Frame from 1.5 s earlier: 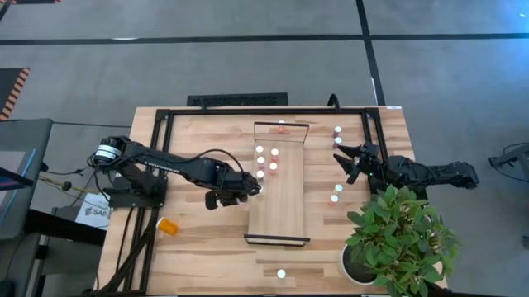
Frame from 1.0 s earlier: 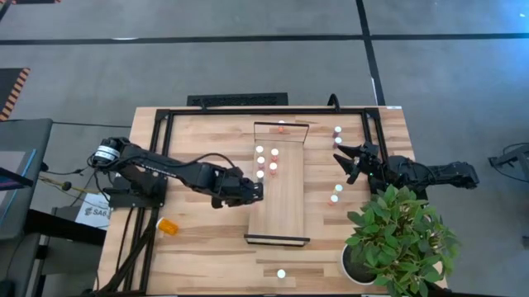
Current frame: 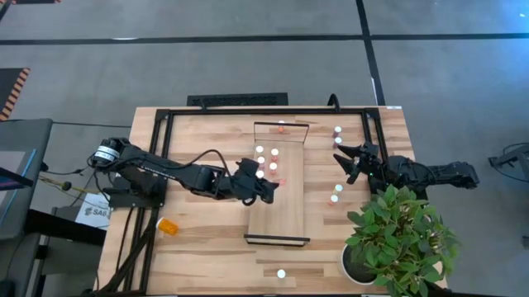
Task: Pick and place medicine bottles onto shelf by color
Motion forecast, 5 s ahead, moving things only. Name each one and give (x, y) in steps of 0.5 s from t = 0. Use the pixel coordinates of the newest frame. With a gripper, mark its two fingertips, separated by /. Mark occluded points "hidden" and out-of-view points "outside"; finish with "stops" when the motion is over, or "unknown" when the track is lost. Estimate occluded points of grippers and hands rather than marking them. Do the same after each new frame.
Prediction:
pink bottle with white cap: (279, 183) hidden hidden hidden hidden hidden hidden (259, 204) stops
robot's left gripper: (274, 182)/(277, 183) (253, 203)/(257, 202) (253, 208)/(257, 207) (254, 207)/(258, 207) (256, 203)/(262, 203) (256, 204)/(261, 204) (255, 204)/(263, 204) (254, 196)/(261, 197) (233, 194)/(238, 196) (183, 223)/(189, 221) (169, 234)/(179, 224)

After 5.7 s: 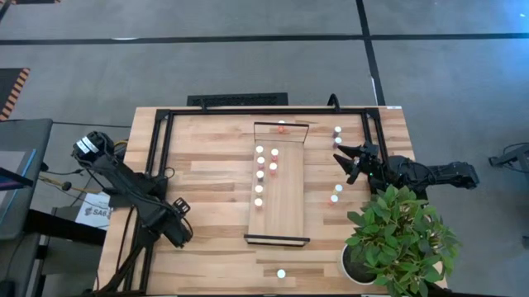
large orange pill bottle: hidden hidden hidden hidden hidden hidden hidden (226, 193) (224, 195) (222, 201) (218, 203)
robot's left gripper: (159, 232)/(174, 219) (160, 229)/(174, 216) (171, 221)/(177, 217) (194, 208)/(202, 205) (210, 202)/(218, 200) (211, 195)/(223, 193) (208, 190)/(227, 185) (209, 192)/(228, 188) (208, 195)/(225, 191) (212, 198)/(222, 196) (205, 200)/(222, 196)

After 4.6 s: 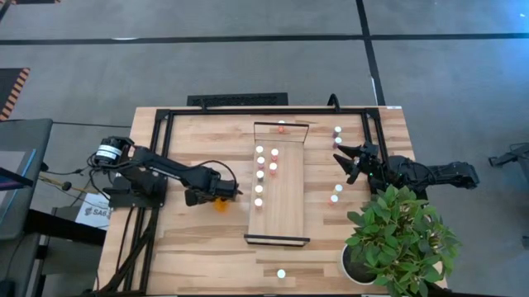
large orange pill bottle: (221, 201) (217, 204) (216, 205) (216, 205) (219, 191) (222, 174) (223, 162) (218, 161) stops
robot's left gripper: (211, 198)/(221, 195) (203, 206)/(222, 200) (205, 209)/(221, 198) (209, 207)/(220, 200) (214, 202)/(222, 198) (221, 178)/(229, 177) (219, 156)/(228, 157) (216, 156)/(224, 157) stops

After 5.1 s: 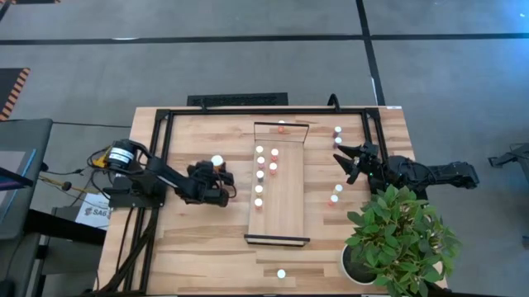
robot's left gripper: (215, 160)/(225, 162) (217, 164)/(227, 164) (216, 169)/(232, 169) (212, 184)/(228, 183) (202, 185)/(221, 185) (212, 174)/(230, 182) (210, 165)/(229, 168) (209, 163)/(228, 162) (212, 162)/(227, 161) (216, 164)/(225, 163) (220, 168)/(229, 166)

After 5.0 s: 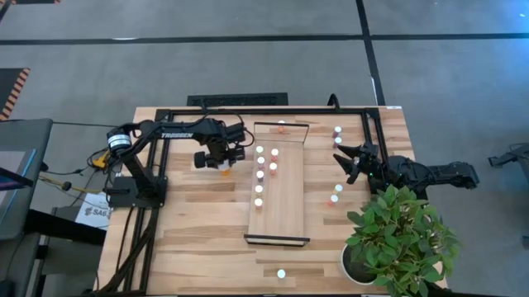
large orange pill bottle: (224, 167) (226, 162) (232, 158) (238, 173) (243, 189) (255, 197) (271, 190) (279, 187) (281, 196) (279, 205) (276, 208)
robot's left gripper: (220, 168)/(229, 166) (221, 162)/(231, 160) (227, 158)/(237, 156) (232, 173)/(243, 173) (234, 193)/(245, 192) (249, 195)/(259, 193) (266, 191)/(276, 187) (276, 186)/(285, 183) (277, 196)/(287, 194) (271, 203)/(281, 201) (271, 210)/(281, 207)

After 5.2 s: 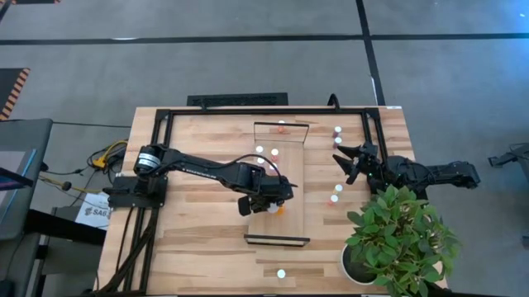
robot's left gripper: (271, 208)/(280, 205) (268, 207)/(278, 203) (269, 209)/(279, 204) (266, 206)/(276, 201) (267, 207)/(278, 200) (270, 207)/(281, 200) (268, 204)/(280, 198) (261, 177)/(273, 174) (213, 149)/(225, 151) (184, 159)/(195, 161) (194, 154)/(201, 158)

